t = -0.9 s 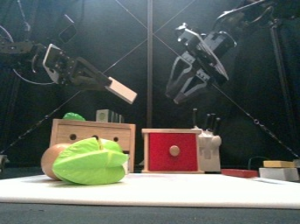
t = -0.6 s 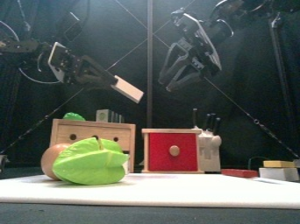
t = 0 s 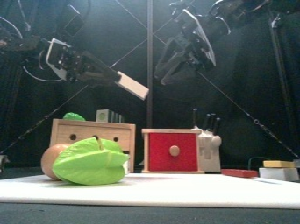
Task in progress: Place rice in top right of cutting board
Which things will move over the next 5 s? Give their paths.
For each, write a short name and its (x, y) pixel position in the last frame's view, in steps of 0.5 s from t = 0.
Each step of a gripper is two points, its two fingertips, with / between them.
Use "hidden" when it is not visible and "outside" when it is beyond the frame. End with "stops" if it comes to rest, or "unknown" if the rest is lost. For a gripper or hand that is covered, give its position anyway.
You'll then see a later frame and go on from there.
white toy rice block: (132, 86) (128, 87) (127, 85) (127, 84) (127, 83) (138, 90) (164, 110) (190, 129) (208, 147) (215, 161) (220, 169)
robot's left gripper: (116, 71)/(109, 67) (112, 73)/(104, 70) (111, 70)/(101, 66) (112, 69)/(101, 65) (111, 69)/(101, 65) (112, 70)/(101, 65) (111, 75)/(104, 70) (107, 75)/(100, 69) stops
robot's right gripper: (158, 66)/(168, 78) (151, 66)/(160, 79) (140, 69)/(151, 81) (128, 73)/(141, 85) (129, 74)/(139, 84) (130, 76)/(141, 86) (141, 85)/(155, 96) (186, 119)/(209, 124) (198, 141)/(224, 145) (204, 155)/(232, 159) (207, 159)/(237, 163)

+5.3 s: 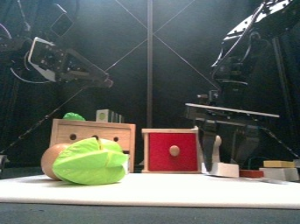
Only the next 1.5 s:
robot's right gripper: (206, 158)/(236, 163) (204, 158)/(234, 162) (200, 156)/(234, 162) (191, 137)/(223, 143)

